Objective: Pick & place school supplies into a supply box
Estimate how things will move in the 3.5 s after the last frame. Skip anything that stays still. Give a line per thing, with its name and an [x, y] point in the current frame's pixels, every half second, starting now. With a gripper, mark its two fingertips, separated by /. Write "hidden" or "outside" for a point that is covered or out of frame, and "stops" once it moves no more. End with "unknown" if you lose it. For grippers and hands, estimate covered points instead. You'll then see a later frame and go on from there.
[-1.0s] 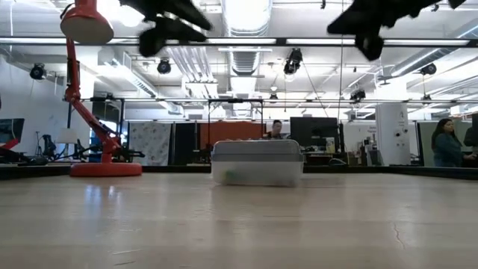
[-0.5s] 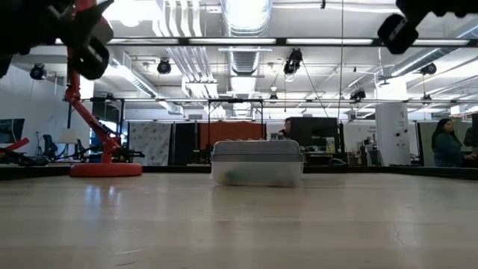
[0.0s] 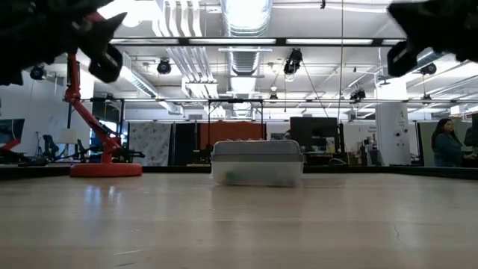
robot's left gripper: [126, 11]/outside [131, 36]/[121, 25] [108, 32]/[98, 20] [106, 58]/[98, 47] [119, 67]/[113, 57] [121, 95]/[116, 86] [117, 121]/[113, 113] [113, 135]/[110, 128]
robot's right gripper: [391, 3]/[390, 4] [389, 21]/[388, 22] [394, 22]/[393, 23] [392, 24]/[392, 25] stops

